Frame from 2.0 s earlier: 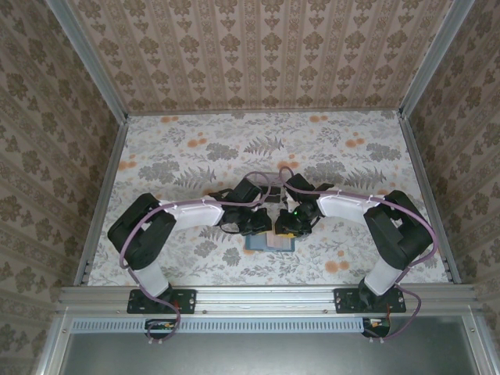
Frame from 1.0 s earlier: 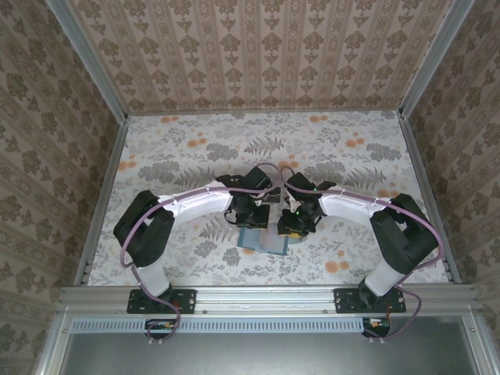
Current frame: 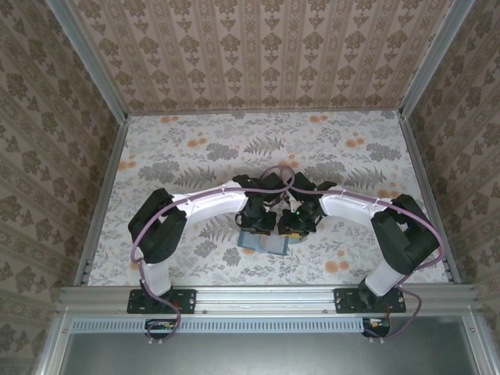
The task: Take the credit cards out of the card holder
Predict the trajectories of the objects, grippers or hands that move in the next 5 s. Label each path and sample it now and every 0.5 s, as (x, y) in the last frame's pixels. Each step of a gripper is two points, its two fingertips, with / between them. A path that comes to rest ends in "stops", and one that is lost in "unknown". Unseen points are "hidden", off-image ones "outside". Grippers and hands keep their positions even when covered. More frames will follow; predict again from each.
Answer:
robot's left gripper: (263, 234)/(265, 234) (260, 227)/(260, 227) (259, 220)/(259, 220) (255, 194)/(255, 194) (261, 177)/(261, 177) (268, 174)/(268, 174) (268, 178)/(268, 178) (267, 169)/(267, 175) (269, 165)/(269, 171) (253, 156)/(259, 162) (239, 169)/(243, 170)
robot's right gripper: (282, 234)/(289, 235) (286, 232)/(294, 233) (298, 226)/(306, 227) (303, 224)/(310, 225) (306, 226)/(314, 227) (308, 227)/(316, 228) (310, 229)/(318, 230) (310, 229)/(318, 230) (307, 231)/(315, 232) (299, 237)/(306, 239) (298, 239)/(302, 240)

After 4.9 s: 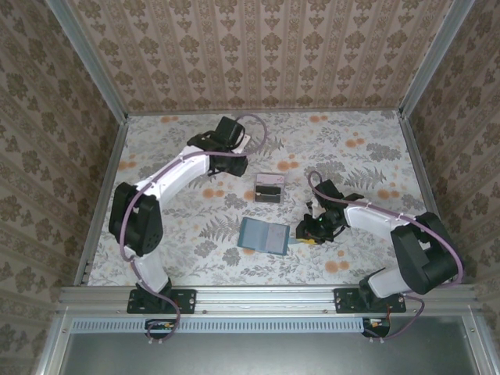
robot's left gripper: (236, 165)/(242, 168) (242, 181)/(246, 182) (269, 206)/(274, 207) (281, 227)/(287, 227) (282, 232)/(289, 232) (277, 236)/(285, 236) (269, 236)/(277, 236) (262, 233)/(272, 235) (266, 233)/(276, 235) (272, 236)/(281, 238) (264, 235)/(273, 237)

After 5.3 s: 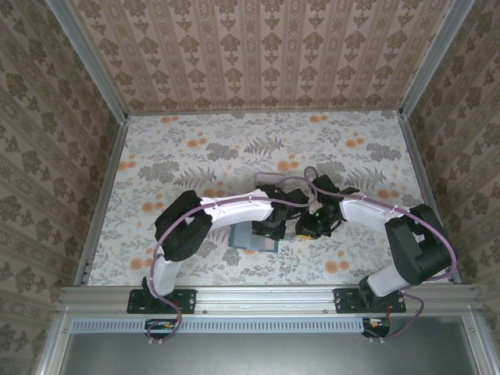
robot's right gripper: (297, 235)/(299, 235) (297, 235)/(300, 236) (297, 235)/(300, 236) (293, 232)/(300, 234) (287, 232)/(295, 235) (287, 232)/(296, 235) (288, 233)/(296, 236) (291, 230)/(300, 232) (288, 225)/(296, 227) (274, 233)/(277, 234) (267, 236)/(269, 237)

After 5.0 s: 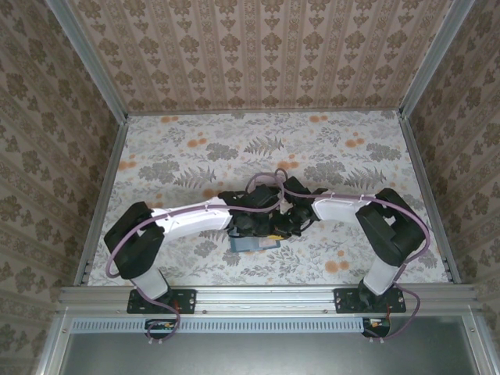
robot's left gripper: (259, 231)/(264, 231) (242, 224)/(249, 223) (216, 238)/(221, 237) (211, 250)/(215, 249) (220, 244)/(223, 243) (233, 233)/(234, 233) (235, 232)/(235, 232) (231, 237)/(231, 237) (227, 236)/(227, 236) (236, 229)/(236, 229) (242, 227)/(242, 227)
robot's right gripper: (267, 236)/(269, 237) (262, 233)/(264, 234) (249, 234)/(252, 235) (241, 242)/(243, 242) (238, 242)/(239, 242) (238, 242)/(239, 242) (242, 240)/(243, 241) (239, 238)/(242, 238) (247, 237)/(249, 237) stops

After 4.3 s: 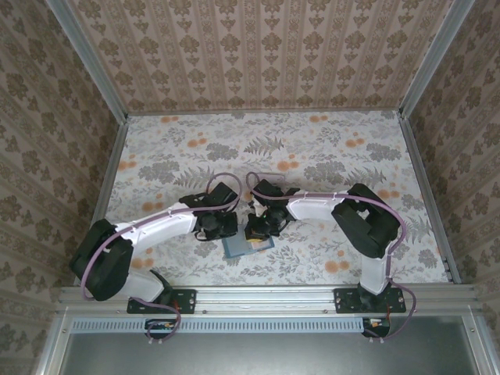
robot's left gripper: (231, 232)/(231, 232) (240, 227)/(240, 227) (247, 231)/(247, 231) (251, 233)/(252, 233) (249, 236)/(251, 235) (246, 237)/(253, 235) (242, 236)/(250, 234) (240, 238)/(247, 237) stops
robot's right gripper: (247, 240)/(248, 240) (245, 241)/(245, 241) (255, 236)/(256, 236) (262, 234)/(265, 235) (263, 233)/(268, 234) (263, 234)/(269, 235) (264, 234)/(268, 235) (264, 234)/(268, 235) (261, 238)/(266, 239) (258, 240)/(262, 241) (258, 241)/(261, 241)

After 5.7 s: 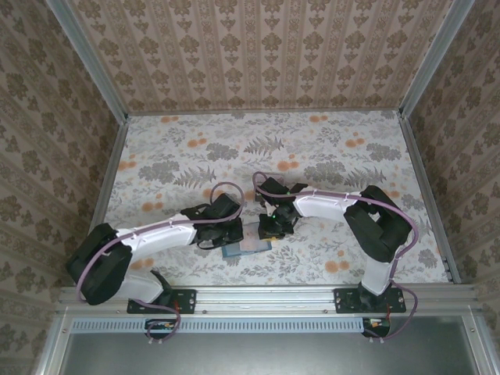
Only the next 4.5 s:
pink credit card: (248, 237) (238, 237) (231, 231) (239, 225) (246, 218) (253, 200) (260, 177) (268, 169) (270, 177) (270, 180)
robot's left gripper: (239, 237)/(239, 236) (231, 236)/(231, 236) (227, 230)/(227, 230) (230, 229)/(230, 229) (244, 216)/(244, 216) (251, 196)/(251, 196) (261, 176)/(261, 176) (268, 171)/(268, 171) (270, 176)/(270, 176) (272, 161)/(272, 171)
robot's right gripper: (263, 238)/(268, 238) (263, 236)/(270, 236) (254, 232)/(261, 233) (255, 233)/(261, 233) (274, 223)/(280, 223) (302, 213)/(308, 214) (315, 212)/(321, 213) (317, 214)/(324, 215) stops

